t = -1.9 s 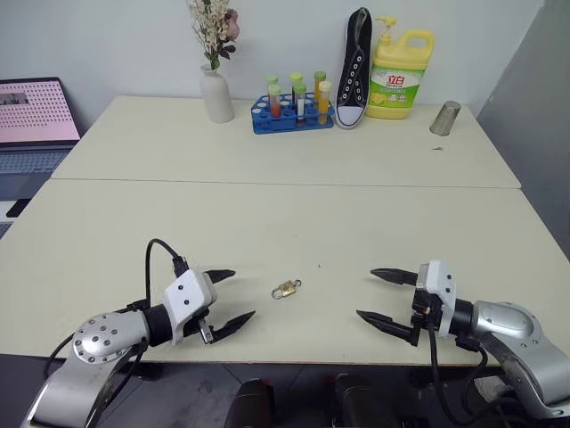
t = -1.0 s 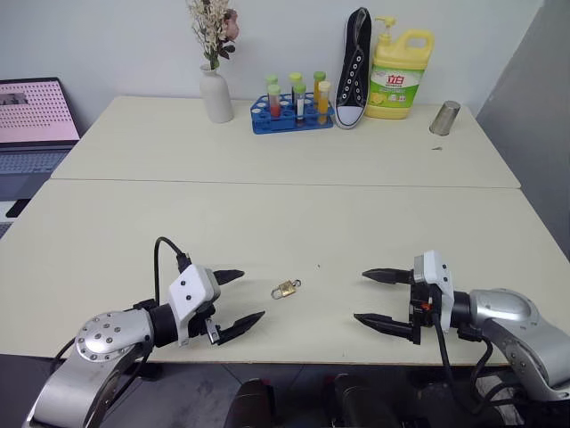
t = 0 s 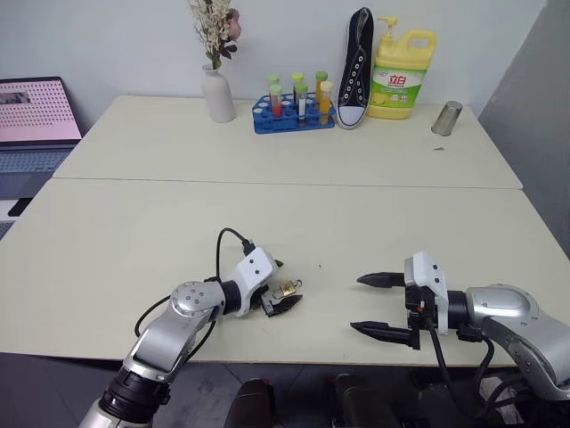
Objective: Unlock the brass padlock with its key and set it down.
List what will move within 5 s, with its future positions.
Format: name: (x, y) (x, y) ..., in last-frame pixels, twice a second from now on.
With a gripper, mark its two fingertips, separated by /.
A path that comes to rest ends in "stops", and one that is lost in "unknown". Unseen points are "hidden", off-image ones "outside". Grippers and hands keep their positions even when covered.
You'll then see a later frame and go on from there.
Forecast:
brass padlock: (286, 290) (283, 287) (289, 281) (316, 252) (319, 261) (318, 263) (317, 264) (315, 262) (314, 264) (315, 267) (315, 268)
small metal key: (297, 284) (294, 281) (300, 278) (330, 252) (333, 261) (332, 263) (332, 264) (330, 262) (329, 263) (329, 266) (329, 268)
left gripper: (283, 264)/(303, 295) (287, 275)/(296, 290) (295, 272)/(300, 285) (330, 243)/(326, 259) (332, 252)/(329, 267) (331, 255)/(328, 269) (331, 255)/(328, 270) (328, 253)/(325, 269) (328, 255)/(325, 270) (328, 259)/(325, 273) (328, 261)/(324, 275)
right gripper: (356, 280)/(350, 324) (356, 280)/(349, 324) (356, 266)/(345, 308) (363, 242)/(349, 277) (333, 244)/(321, 278) (329, 258)/(327, 266) (329, 258)/(326, 268) (331, 255)/(325, 273) (328, 261)/(327, 265) (327, 265)/(326, 269) (327, 267)/(326, 270)

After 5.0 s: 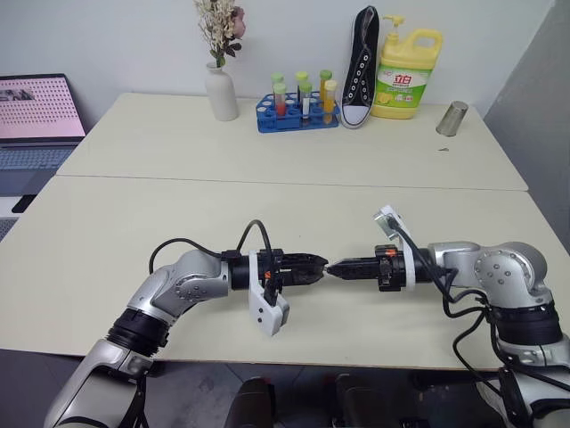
brass padlock: (315, 268) (313, 267) (313, 265) (316, 263) (316, 262) (315, 263) (314, 262) (323, 249) stops
left gripper: (328, 261)/(324, 275) (327, 259)/(322, 273) (327, 256)/(324, 271) (329, 254)/(327, 269) (330, 253)/(326, 269) (330, 254)/(325, 272) (325, 248)/(321, 270) (301, 213)/(310, 240) (302, 227)/(306, 234) (313, 240)/(315, 244) (315, 249)/(317, 253)
right gripper: (327, 267)/(326, 270) (326, 266)/(325, 268) (345, 269)/(342, 287) (329, 257)/(325, 277) (316, 256)/(314, 269) (312, 259)/(311, 268) (313, 260)/(312, 267) (325, 248)/(323, 256) stops

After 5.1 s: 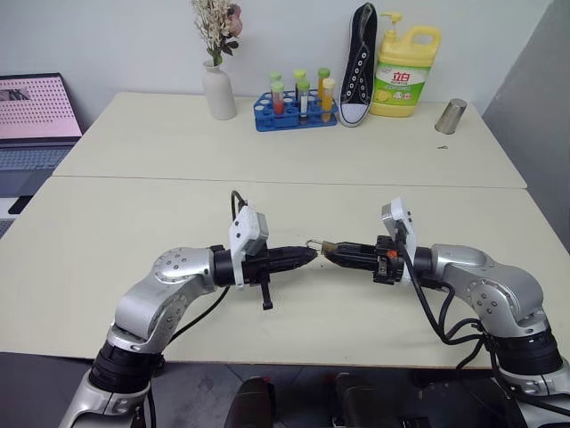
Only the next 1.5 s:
left gripper: (315, 251)/(317, 255) (307, 249)/(310, 255) (298, 250)/(300, 257) (285, 259)/(287, 278)

